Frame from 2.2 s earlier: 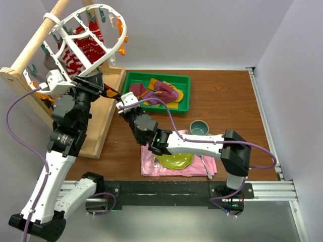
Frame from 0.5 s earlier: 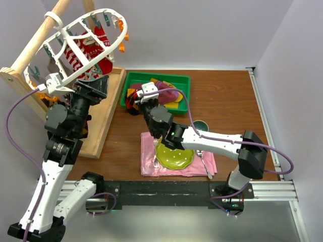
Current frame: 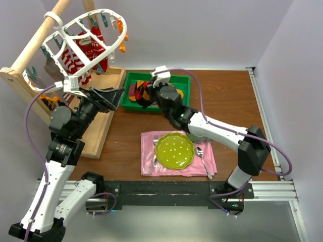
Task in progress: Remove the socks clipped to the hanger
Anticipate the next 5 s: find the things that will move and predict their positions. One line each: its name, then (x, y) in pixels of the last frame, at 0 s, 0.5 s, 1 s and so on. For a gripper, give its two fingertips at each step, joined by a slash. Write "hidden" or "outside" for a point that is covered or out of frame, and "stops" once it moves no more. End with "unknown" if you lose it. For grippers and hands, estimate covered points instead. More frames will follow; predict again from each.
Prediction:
red and black argyle sock: hidden hidden (71, 117) hidden hidden hidden hidden hidden hidden (101, 109) (123, 89)
brown checkered sock: (52, 105) (56, 109) (59, 112) (55, 109) (52, 107) (51, 107) (50, 107) (50, 107) (50, 107) hidden hidden
brown checkered sock: (48, 104) (52, 108) (54, 110) (52, 108) (49, 106) (49, 106) (48, 106) (48, 106) (48, 106) hidden hidden
robot's left gripper: (113, 88)/(123, 88) (134, 105)/(144, 107) (138, 109)/(148, 111) (139, 97)/(148, 101) (135, 87)/(145, 93) (134, 86)/(144, 92) (135, 86)/(144, 92) (135, 85)/(144, 91) (135, 85)/(144, 91) (132, 88)/(142, 94) (129, 91)/(138, 98)
robot's right gripper: (150, 83)/(150, 83) (144, 74)/(144, 74) (145, 90)/(156, 88) (138, 93)/(148, 89) (97, 125)/(104, 116) (82, 119)/(90, 110) (83, 127)/(91, 118) (77, 119)/(86, 110) (86, 118)/(87, 118) (110, 94)/(110, 94) (126, 82)/(126, 82)

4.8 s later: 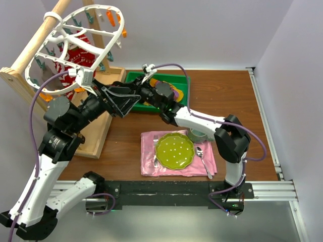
red and black argyle sock: (119, 90) (130, 88) (131, 91) (125, 96) (122, 101) (120, 104) (122, 106) (121, 106) (119, 108) (115, 107) (121, 109)
brown checkered sock: hidden (108, 119) (101, 120) (102, 119) (101, 115) (102, 118) (100, 119) (98, 119) (97, 119) (94, 121) (92, 121)
brown checkered sock: hidden (95, 124) (91, 121) (91, 123) (92, 121) (92, 123) (89, 123) (88, 123) (88, 124) hidden hidden
robot's left gripper: (130, 89)/(139, 96) (126, 92)/(136, 97) (120, 97)/(130, 99) (116, 103)/(127, 102) (111, 102)/(122, 101) (106, 95)/(116, 92) (99, 92)/(107, 87) (99, 89)/(106, 84) (97, 86)/(105, 81) (95, 82)/(100, 78) (95, 81)/(98, 79)
robot's right gripper: (120, 84)/(120, 84) (133, 79)/(133, 79) (140, 83)/(140, 83) (136, 95)/(136, 95) (136, 97)/(136, 97) (133, 102)/(133, 102) (133, 103)/(133, 103) (133, 106)/(133, 106) (133, 107)/(133, 107) stops

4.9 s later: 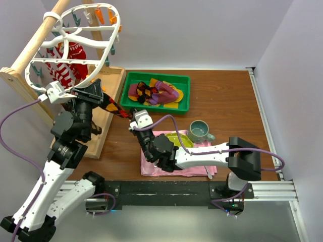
red and black argyle sock: (115, 108) (140, 114) (147, 110) (152, 94) (159, 89) (160, 93) stops
brown checkered sock: (92, 121) (92, 121) (96, 119) (100, 117) (102, 117) (101, 119) (96, 117) (95, 122) (93, 121) (94, 118) hidden
brown checkered sock: hidden hidden (83, 121) (89, 122) (90, 123) (89, 123) (85, 122) (83, 121) (82, 121) (80, 121) (79, 121)
robot's left gripper: (95, 81)/(98, 79) (95, 81)/(97, 79) (103, 84)/(116, 81) (122, 89)/(134, 92) (128, 94)/(140, 99) (129, 95)/(141, 100) (130, 93)/(141, 99) (130, 88)/(141, 95) (129, 83)/(140, 91) (126, 84)/(136, 94) (120, 90)/(130, 101)
robot's right gripper: (133, 109)/(133, 109) (141, 104)/(141, 104) (149, 95)/(149, 95) (156, 77)/(156, 77) (167, 77)/(167, 77) (170, 89)/(173, 89) (169, 88)/(181, 89) (126, 117)/(136, 108) (100, 133)/(110, 119) (93, 125)/(101, 116) (106, 108)/(106, 108)

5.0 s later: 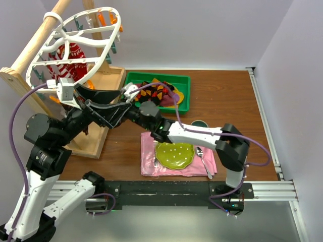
brown checkered sock: hidden (128, 93) (130, 93) (132, 95) (129, 101) (127, 104) stops
brown checkered sock: (79, 120) (92, 119) (101, 114) (105, 107) (107, 107) (104, 109) (106, 106) (104, 109) stops
robot's left gripper: (120, 91)/(130, 102) (123, 98)/(133, 107) (119, 101)/(129, 105) (118, 104)/(128, 105) (122, 111)/(132, 111) (121, 113)/(133, 115) (122, 111)/(134, 113) (124, 107)/(136, 108) (129, 106)/(132, 106) stops
robot's right gripper: (108, 106)/(108, 106) (129, 88)/(129, 88) (142, 87)/(142, 87) (140, 99)/(140, 99) (138, 104)/(138, 104) (136, 106)/(136, 106) (133, 117)/(133, 117) (132, 119)/(132, 119) (130, 121)/(130, 121) (133, 122)/(138, 115) (121, 84)/(129, 71)

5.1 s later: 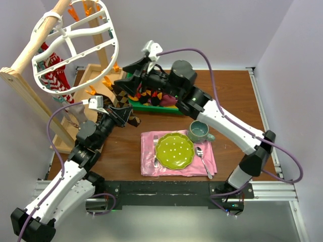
brown checkered sock: (125, 105) (125, 105) (125, 105) (124, 105) (126, 108) (128, 112) (138, 113) (163, 103) (180, 94) stops
robot's left gripper: (130, 106)/(131, 106) (130, 106)/(131, 106) (130, 106)/(130, 106) (130, 107)/(130, 107) (133, 110)/(133, 110) (134, 113)/(135, 113) (138, 115)/(139, 115) (170, 107)/(170, 107) (187, 84)/(188, 84) (175, 87)/(180, 89) (170, 94)/(182, 97)
robot's right gripper: (114, 82)/(122, 69) (105, 90)/(113, 76) (100, 85)/(106, 75) (104, 78)/(105, 77) (104, 78)/(105, 76) (103, 82)/(108, 75) (129, 96)/(144, 84) (168, 96)/(187, 93) (187, 97)/(206, 96) (188, 101)/(208, 99) (184, 103)/(204, 101)

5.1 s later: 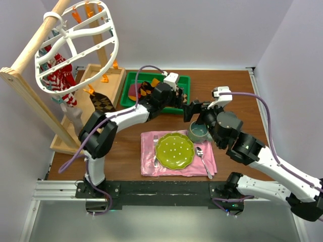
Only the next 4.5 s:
brown checkered sock: (103, 108) (104, 110) (103, 108) (101, 115) (103, 110) (112, 101) (122, 96) (127, 101) (122, 105) (118, 106)
robot's left gripper: (171, 95)/(183, 98) (163, 122)/(174, 127) (151, 141)/(162, 145) (147, 144)/(158, 147) (145, 146)/(156, 149) (144, 145)/(155, 147) (141, 135)/(152, 138) (129, 127)/(141, 127) (124, 119)/(139, 119) (125, 115)/(136, 115)
robot's right gripper: (183, 104)/(203, 102) (166, 104)/(185, 97) (122, 102)/(134, 88) (108, 112)/(118, 98) (107, 105)/(108, 104) (116, 94)/(116, 94) (126, 88)/(126, 88) (131, 93)/(131, 93) (128, 109)/(128, 109) (125, 114)/(125, 114)

